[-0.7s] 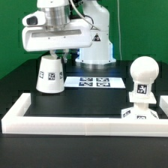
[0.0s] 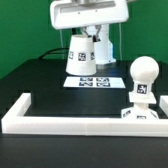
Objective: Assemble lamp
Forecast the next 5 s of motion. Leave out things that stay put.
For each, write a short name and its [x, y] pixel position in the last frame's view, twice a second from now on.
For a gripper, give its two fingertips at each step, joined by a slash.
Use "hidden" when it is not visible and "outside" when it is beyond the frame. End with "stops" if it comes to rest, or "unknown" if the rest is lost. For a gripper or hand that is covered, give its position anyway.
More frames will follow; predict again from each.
white lamp shade: [82, 55] [92, 50] [102, 44] [110, 35] [119, 26] [128, 28] [137, 31] [144, 39] [146, 55] [145, 64] [144, 72]
gripper: [94, 41]/[96, 41] [105, 34]/[107, 34] [114, 29]/[116, 28] [132, 10]/[134, 10] [132, 9]/[135, 9] [149, 8]/[151, 8] [158, 12]/[161, 11] [160, 19]/[163, 19] [164, 37]/[166, 37] [160, 52]/[162, 52] [153, 52]/[166, 51]

